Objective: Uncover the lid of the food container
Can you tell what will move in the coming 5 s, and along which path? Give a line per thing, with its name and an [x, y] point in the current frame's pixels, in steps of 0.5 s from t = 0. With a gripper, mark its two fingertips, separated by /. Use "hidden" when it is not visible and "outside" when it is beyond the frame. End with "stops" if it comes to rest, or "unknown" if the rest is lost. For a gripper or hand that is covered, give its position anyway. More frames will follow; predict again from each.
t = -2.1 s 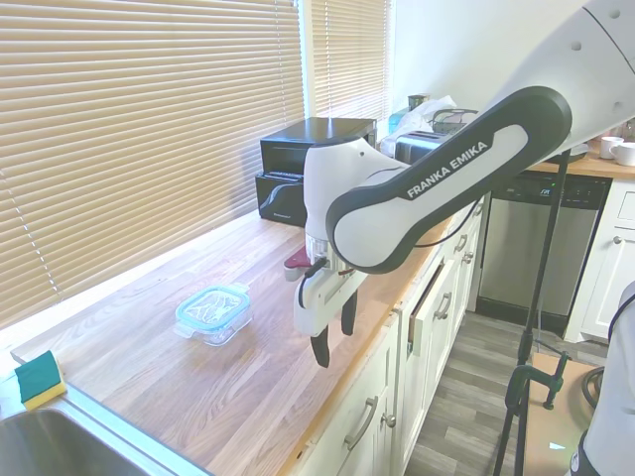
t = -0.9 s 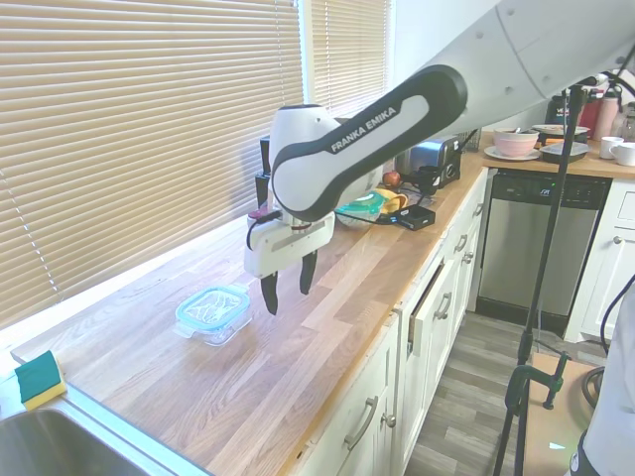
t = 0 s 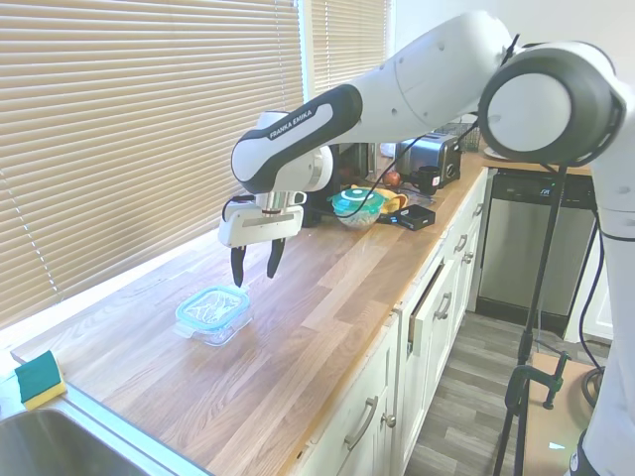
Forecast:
gripper: [269, 275]/[240, 283] [252, 281]/[226, 289] [256, 279]/[231, 285] [251, 277]/[227, 278] [250, 285]/[226, 287] [251, 286]/[227, 288] [247, 290]/[230, 291] [237, 286]/[232, 287] [231, 276]/[231, 276] [235, 276]/[235, 276] [240, 281]/[238, 281]

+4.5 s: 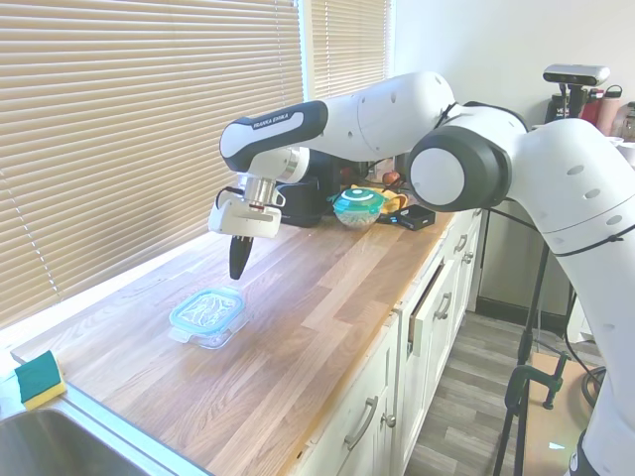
clear lid with blue rim: [207, 311] [207, 311] [207, 311] [207, 311] [207, 311] [207, 311] [207, 312] [205, 312] [203, 301] [194, 297] [183, 302]
gripper: [235, 276]/[235, 276] [240, 282]/[236, 281] [245, 290]/[231, 285] [240, 300]/[218, 288] [238, 301]/[216, 287] [236, 299]/[218, 285] [232, 297]/[221, 288] [229, 293]/[226, 291] [222, 270]/[222, 270] [204, 258]/[204, 258] [182, 264]/[182, 264]

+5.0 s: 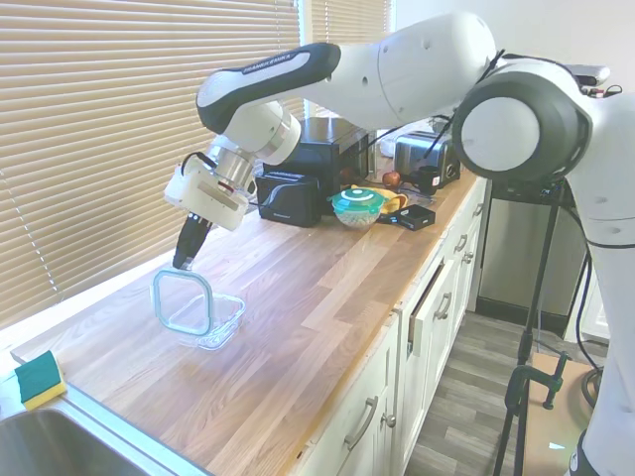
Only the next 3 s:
clear lid with blue rim: [183, 302] [179, 337] [175, 372] [199, 394] [229, 396] [230, 391] [230, 391]
gripper: [182, 264]/[182, 264] [174, 298]/[174, 298] [161, 343]/[161, 343] [194, 407]/[194, 407] [219, 422]/[219, 422] [220, 415]/[218, 422] [206, 394]/[199, 414]

